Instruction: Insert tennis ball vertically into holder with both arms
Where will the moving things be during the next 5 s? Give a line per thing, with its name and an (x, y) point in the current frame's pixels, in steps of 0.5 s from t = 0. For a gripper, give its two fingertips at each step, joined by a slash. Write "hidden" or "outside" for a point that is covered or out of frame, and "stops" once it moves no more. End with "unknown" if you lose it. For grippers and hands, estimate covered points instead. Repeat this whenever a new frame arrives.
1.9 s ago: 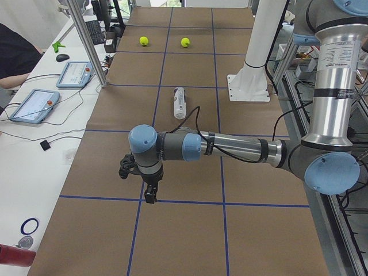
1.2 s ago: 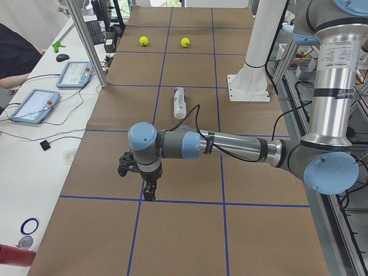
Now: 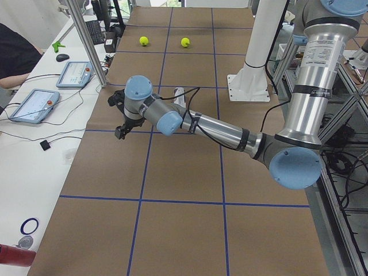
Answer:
white tennis ball can: (180, 103) (180, 103) (180, 103) (180, 103) (179, 103) (177, 103) (173, 103) (169, 103) stops
robot's left gripper: (124, 121)/(140, 112) (133, 92)/(149, 87) (149, 83)/(163, 79) (159, 73)/(173, 71) (165, 74)/(178, 73) (170, 80)/(184, 78) (171, 83)/(184, 83) (166, 82)/(179, 83) (162, 84)/(175, 86) (162, 87)/(175, 88) (162, 89)/(175, 90)

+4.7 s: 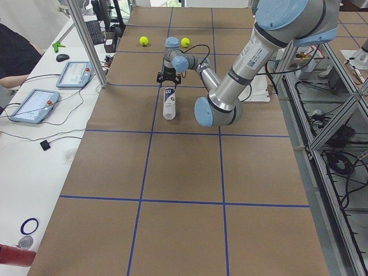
white tennis ball can: (169, 103) (169, 103) (169, 103) (169, 103) (169, 103) (168, 100) (166, 89) (166, 79) (168, 74) (169, 71) (170, 70)
robot's left gripper: (162, 88)/(175, 89) (162, 89)/(175, 90) (162, 91)/(175, 92) (162, 92)/(175, 93) (162, 93)/(175, 94) (163, 92)/(174, 92) (160, 80)/(171, 81) (159, 64)/(170, 65) (159, 59)/(169, 57) (159, 54)/(170, 51) (159, 53)/(170, 50)

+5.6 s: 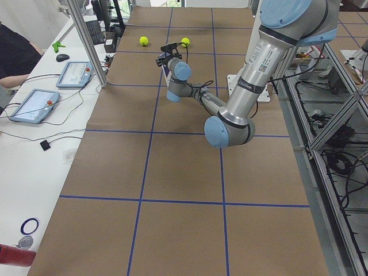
white tennis ball can: (170, 72) (171, 72) (171, 73) (172, 74) (172, 76) (173, 78) (173, 78) stops
robot's left gripper: (159, 58)/(170, 54) (163, 60)/(174, 56) (165, 62)/(175, 58) (165, 64)/(176, 60) (165, 66)/(176, 62) (165, 67)/(175, 64) (165, 67)/(175, 63) (165, 67)/(177, 63) (165, 67)/(178, 62) (165, 66)/(178, 62) (167, 63)/(180, 58)

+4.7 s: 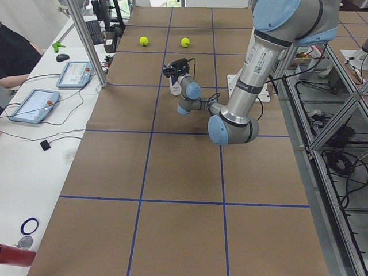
robot's left gripper: (165, 65)/(178, 60) (168, 65)/(181, 60) (168, 70)/(182, 64) (170, 79)/(183, 73) (171, 85)/(183, 79) stops
robot's right gripper: (179, 3)/outside (178, 3)/outside (179, 3)/outside (179, 3)/outside (179, 3)/outside (178, 3)/outside (178, 3)/outside (177, 2)/outside (177, 5)/(176, 0) (176, 8)/(175, 4) (175, 10)/(173, 6)

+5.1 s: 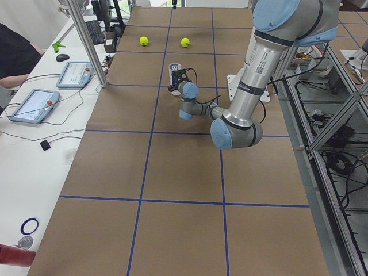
robot's right gripper: (174, 10)/(173, 6) (174, 15)/(172, 11) (174, 17)/(172, 13) (174, 18)/(172, 14) (174, 19)/(172, 15) (174, 19)/(172, 16) (174, 22)/(171, 18) (175, 27)/(172, 23) (176, 31)/(174, 27) (179, 39)/(177, 33) (182, 42)/(180, 36)

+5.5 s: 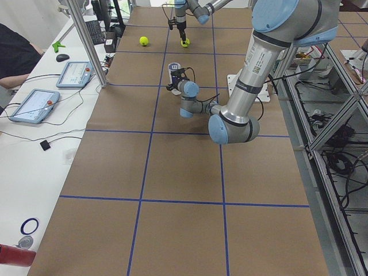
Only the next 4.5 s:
yellow tennis ball: (185, 43) (185, 43) (185, 42) (181, 37) (174, 34) (168, 31) (162, 27) (164, 37) (166, 48) (168, 59)
robot's right gripper: (184, 45)/(181, 39) (185, 46)/(182, 40) (184, 46)/(183, 42) (179, 40)/(178, 37) (171, 35)/(170, 33) (163, 31)/(162, 29) (159, 27)/(159, 26) (162, 36)/(162, 36) (165, 57)/(164, 55) (166, 61)/(165, 59)

